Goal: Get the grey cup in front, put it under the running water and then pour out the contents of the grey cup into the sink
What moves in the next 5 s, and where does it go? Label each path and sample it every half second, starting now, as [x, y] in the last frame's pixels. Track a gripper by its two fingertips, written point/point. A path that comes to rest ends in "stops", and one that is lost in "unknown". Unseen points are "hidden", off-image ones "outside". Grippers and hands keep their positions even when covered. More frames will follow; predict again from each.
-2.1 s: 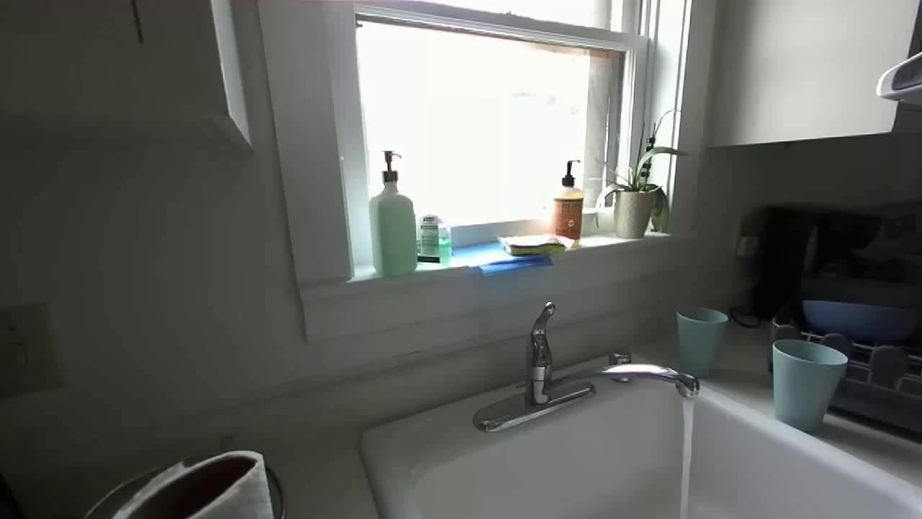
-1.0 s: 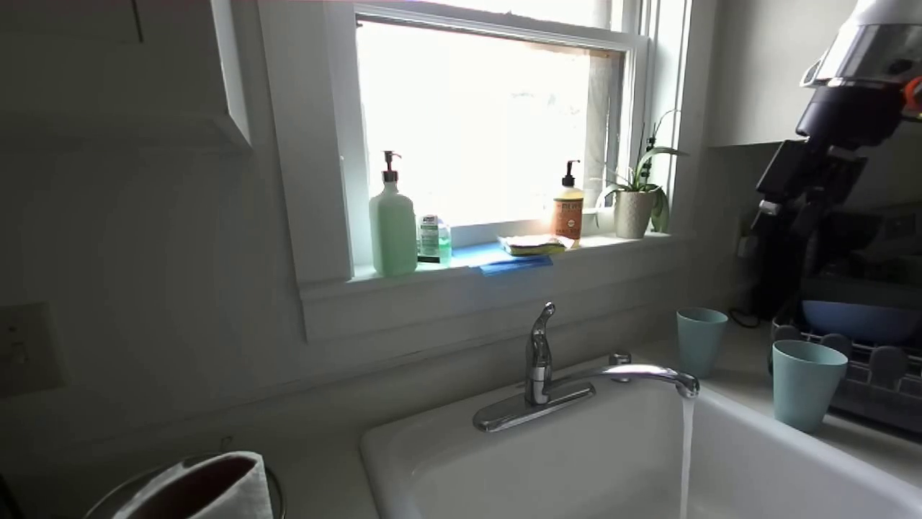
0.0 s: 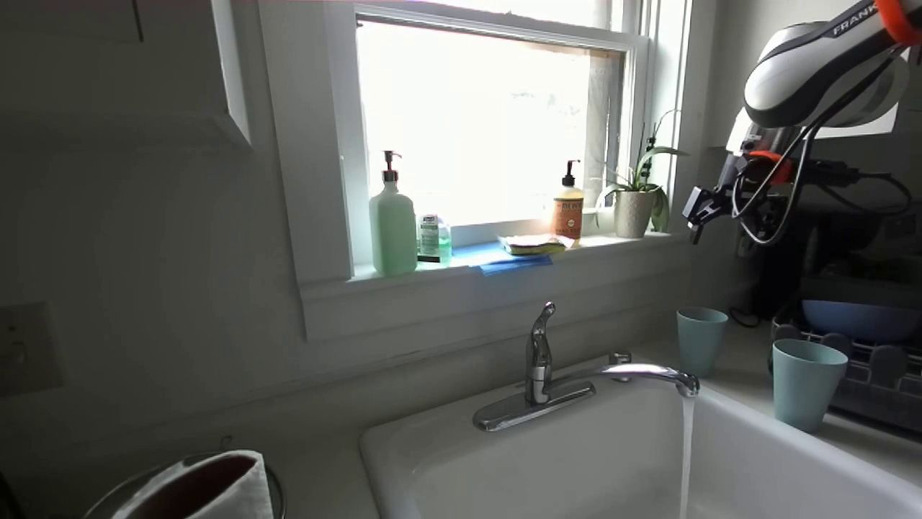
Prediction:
grey-blue plastic cup: [700, 342] [700, 342] [700, 342] [700, 342] [700, 342] [701, 340] [705, 330] [709, 321] [714, 320] [721, 342] [729, 364]
gripper: [745, 248]/[696, 244] [742, 271]/[693, 266] [739, 277]/[690, 272] [720, 302]/[673, 292] [703, 316]/[660, 307] [690, 323]/[670, 318] [680, 316]/[678, 316] [681, 305]/[679, 305] [697, 292]/[694, 292] [707, 302]/[705, 301] [710, 324]/[707, 323]

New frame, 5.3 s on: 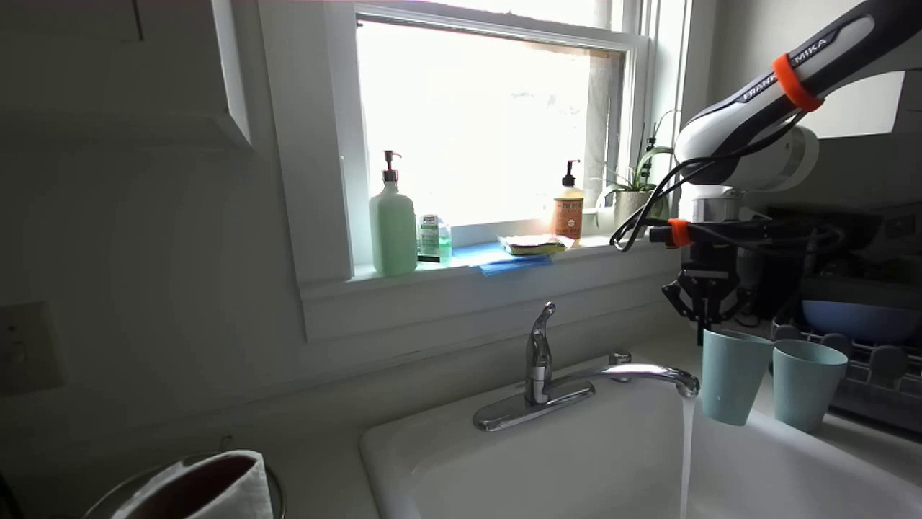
grey-blue plastic cup: [733, 376] [726, 423] [713, 438] [699, 444] [686, 446] [674, 419] [662, 392] [652, 365] [646, 335] [641, 306] [635, 281]
gripper: [708, 347]/[705, 347] [700, 392]/[698, 392] [682, 410]/[679, 409] [671, 414]/[668, 413] [666, 415]/[664, 413] [663, 410]/[661, 408] [650, 371]/[649, 370] [644, 341]/[643, 340] [645, 311]/[643, 309] [647, 283]/[646, 281] [644, 260]/[643, 258]

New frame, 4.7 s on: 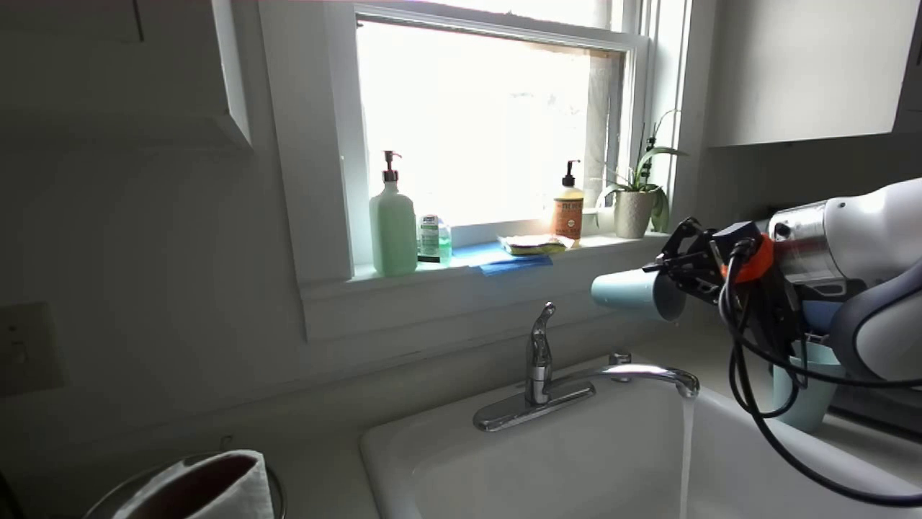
grey-blue plastic cup: [638, 293] [633, 267] [627, 232] [627, 219] [638, 235] [664, 281] [699, 336] [721, 391] [716, 424] [704, 412] [699, 332]
gripper: [644, 272]/[644, 270] [646, 249]/[646, 246] [638, 205]/[637, 202] [637, 183]/[637, 181] [644, 201]/[644, 199] [665, 259]/[664, 258] [693, 316]/[691, 314] [709, 370]/[706, 368] [714, 419]/[712, 417] [679, 383]/[677, 381] [675, 305]/[673, 305]

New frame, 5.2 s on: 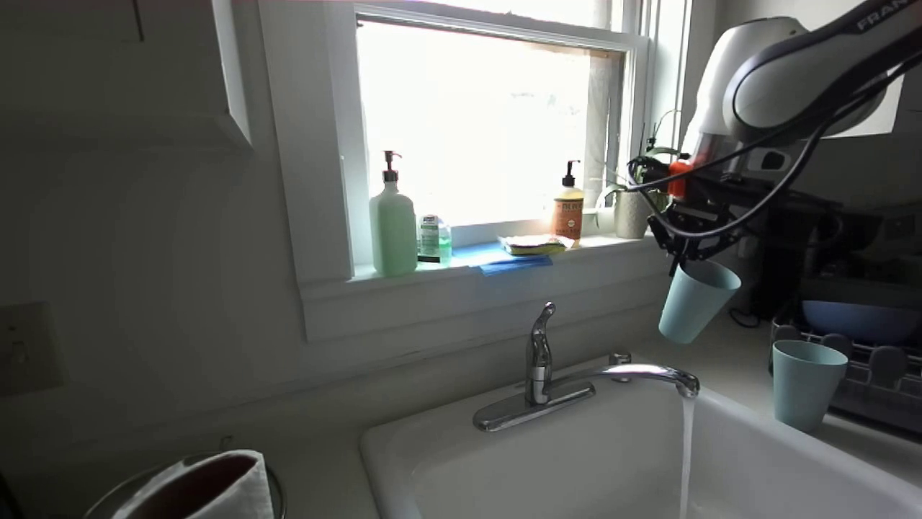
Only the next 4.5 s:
grey-blue plastic cup: [697, 300] [713, 268] [710, 290] [716, 311] [722, 333] [719, 345] stops
gripper: [677, 275]/[675, 275] [692, 246]/[690, 246] [689, 272]/[687, 271] [695, 296]/[693, 296] [701, 315]/[699, 315] [699, 328]/[697, 328] [708, 328]/[686, 326] [725, 293]/[678, 293] [769, 256]/[718, 262] [795, 234]/[743, 240]

